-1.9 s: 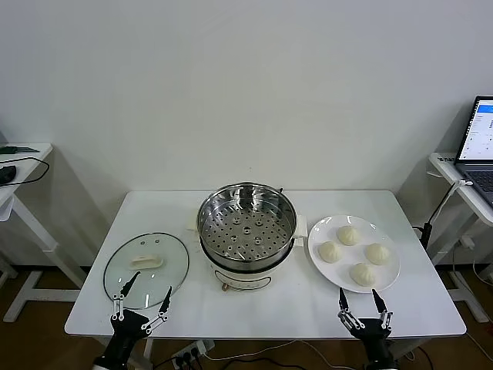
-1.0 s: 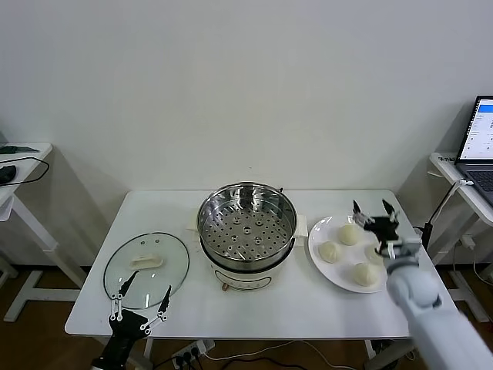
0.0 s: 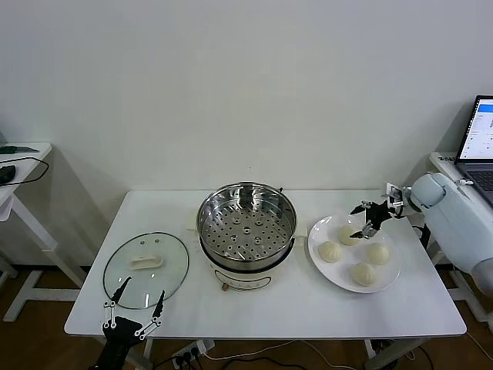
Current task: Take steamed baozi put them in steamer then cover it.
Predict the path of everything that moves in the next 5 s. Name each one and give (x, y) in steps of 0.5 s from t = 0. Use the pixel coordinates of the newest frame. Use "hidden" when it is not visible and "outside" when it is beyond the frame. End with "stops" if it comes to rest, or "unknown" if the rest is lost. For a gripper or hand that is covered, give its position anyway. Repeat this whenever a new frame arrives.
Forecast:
white baozi: (349, 235) (349, 235) (348, 235) (349, 226) (318, 192) (276, 189) (257, 202) (251, 206) stops
robot's right gripper: (360, 230) (358, 235) (356, 235) (357, 223) (317, 183) (276, 188) (261, 201) (254, 204) (276, 187) (336, 208) (344, 237)

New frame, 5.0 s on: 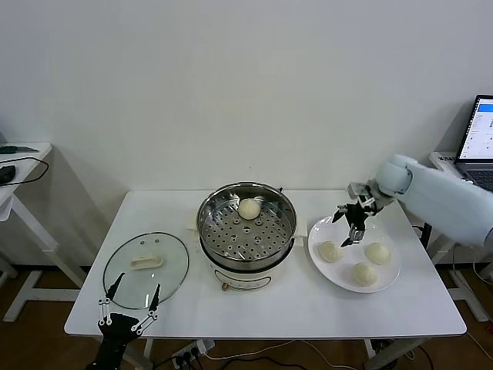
white baozi: (330, 251) (329, 250) (329, 249) (323, 226) (293, 198) (249, 206) (226, 221) (223, 227) stops
robot's right gripper: (344, 236) (337, 247) (335, 250) (329, 224) (294, 193) (246, 207) (228, 222) (227, 226) (269, 200) (359, 220) (373, 255)

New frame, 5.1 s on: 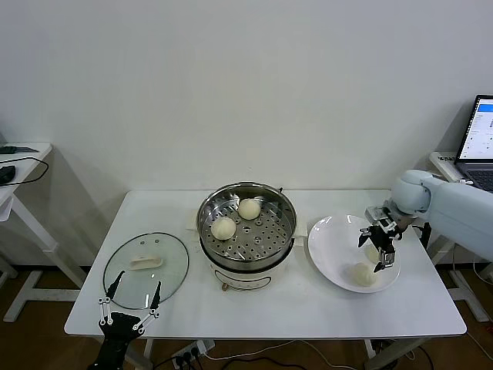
white baozi: (364, 274) (364, 274) (362, 273) (362, 269) (338, 245) (297, 208) (264, 225) (255, 244) (251, 250) stops
robot's left gripper: (139, 286) (137, 287) (138, 288) (134, 287) (131, 283) (132, 278) (129, 277) (127, 277) (126, 277) (128, 276) (131, 279)
robot's right gripper: (373, 259) (369, 267) (366, 271) (365, 271) (350, 234) (299, 201) (269, 227) (260, 246) (257, 249) (279, 217) (354, 208)

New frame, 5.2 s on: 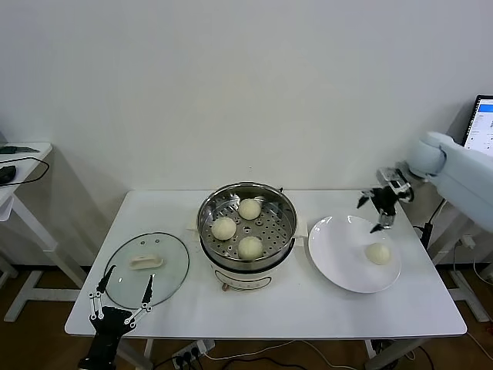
white baozi: (377, 253) (377, 253) (370, 238) (363, 223) (356, 207) (294, 193) (271, 210) (270, 221) (271, 224) stops
robot's right gripper: (374, 221) (388, 244) (386, 253) (384, 249) (360, 205) (303, 192) (279, 209) (277, 219) (278, 222) (277, 217) (265, 192)

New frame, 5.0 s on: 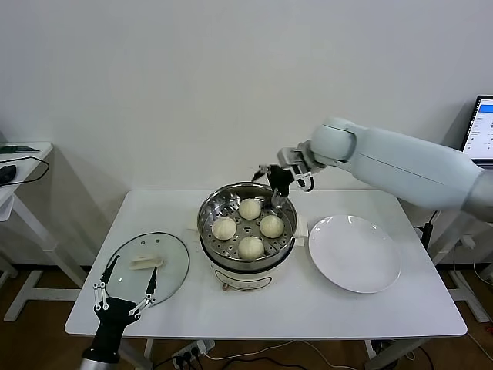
glass lid with white handle: (146, 270) (146, 270) (146, 270) (146, 270) (146, 270) (146, 270) (146, 270) (146, 270) (146, 270) (138, 262) (130, 254)
robot's left gripper: (134, 272) (128, 260) (120, 251) (121, 260) (138, 271) (140, 267) (140, 260) (142, 254) (142, 253) (143, 256) (127, 242)
robot's right gripper: (265, 192) (280, 136) (345, 167) (370, 221) (373, 236) (371, 240) (370, 241) (369, 241) (369, 240) (366, 237) (362, 237)

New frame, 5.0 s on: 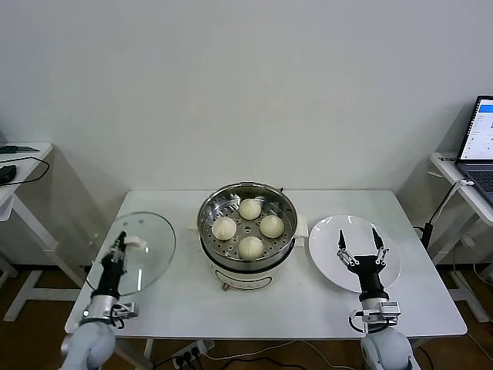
glass lid with white handle: (130, 254) (140, 213) (204, 209) (231, 212) (245, 215) (246, 217) stops
robot's left gripper: (127, 242) (114, 196) (191, 189) (229, 193) (241, 194) (245, 196) (245, 198) stops
robot's right gripper: (362, 237) (365, 234) (369, 237) (366, 242) (366, 247) stops

